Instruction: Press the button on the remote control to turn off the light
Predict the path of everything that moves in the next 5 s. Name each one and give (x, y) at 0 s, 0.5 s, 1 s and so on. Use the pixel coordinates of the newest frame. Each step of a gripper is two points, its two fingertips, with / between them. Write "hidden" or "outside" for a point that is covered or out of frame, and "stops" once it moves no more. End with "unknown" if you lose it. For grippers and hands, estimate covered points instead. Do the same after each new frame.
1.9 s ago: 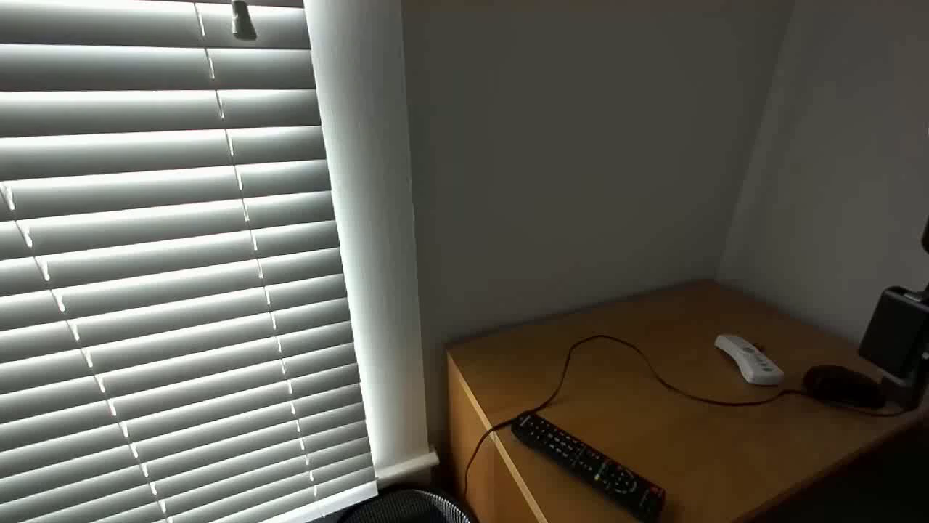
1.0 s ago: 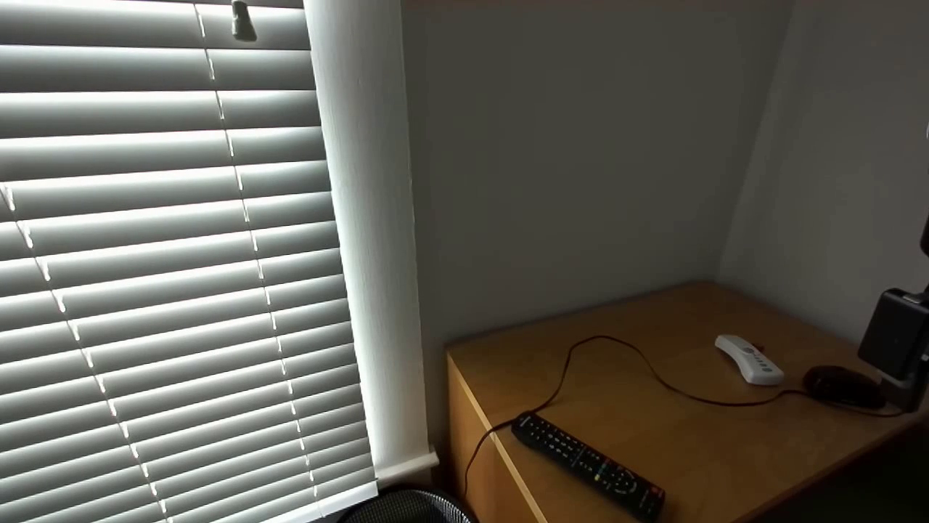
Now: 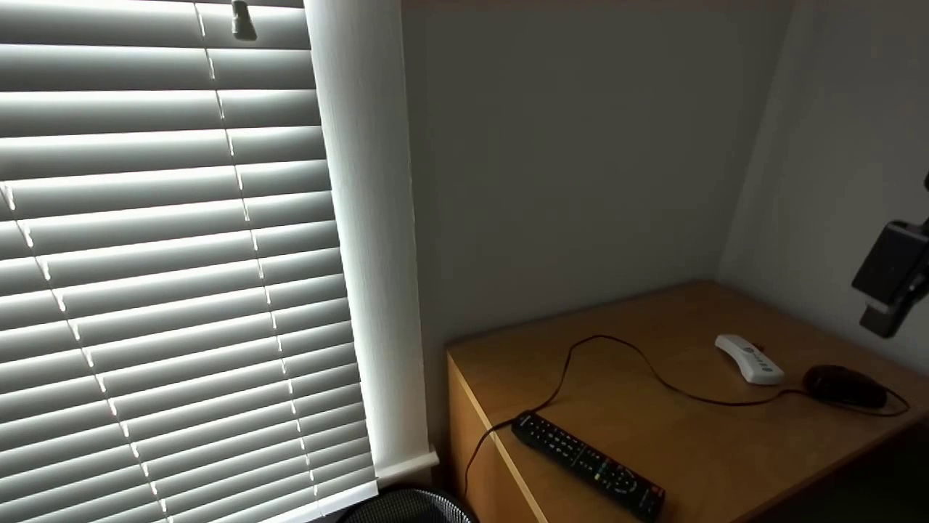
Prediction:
gripper: outside/(880, 331) (924, 216)/(864, 228) (836, 241)/(784, 245) (827, 242)/(775, 246) (819, 246)/(768, 249) (794, 264)/(757, 266) (767, 303)/(759, 304) (767, 320)/(766, 320) (762, 328)/(761, 328) (759, 332)/(759, 332) (759, 339)/(758, 339)

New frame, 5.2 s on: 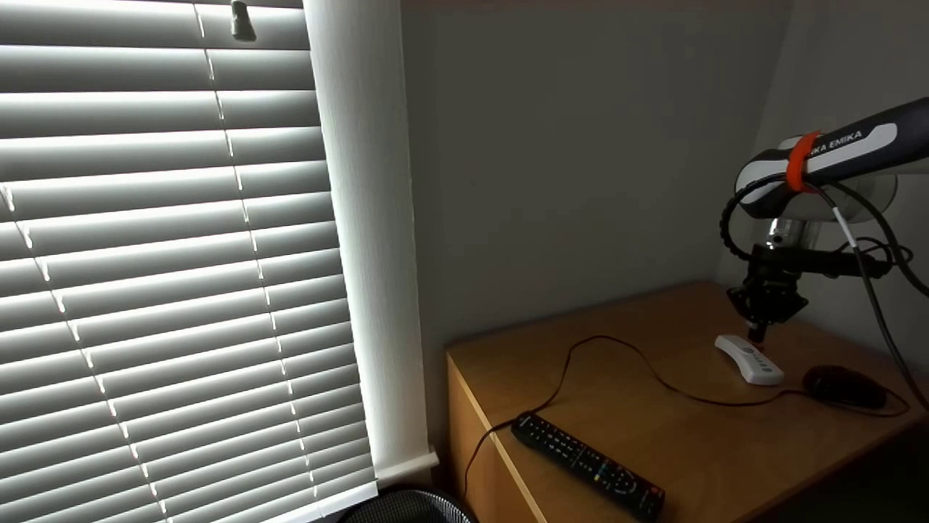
gripper: (758, 342)/(757, 342) (758, 350)/(757, 350) (754, 349)/(753, 349) (756, 354)/(755, 354) (755, 352)/(754, 352) (754, 352)/(753, 352) (754, 354)/(754, 354) (743, 338)/(742, 338) (716, 336)/(715, 336) (706, 337)/(706, 336) (748, 346)/(729, 343)

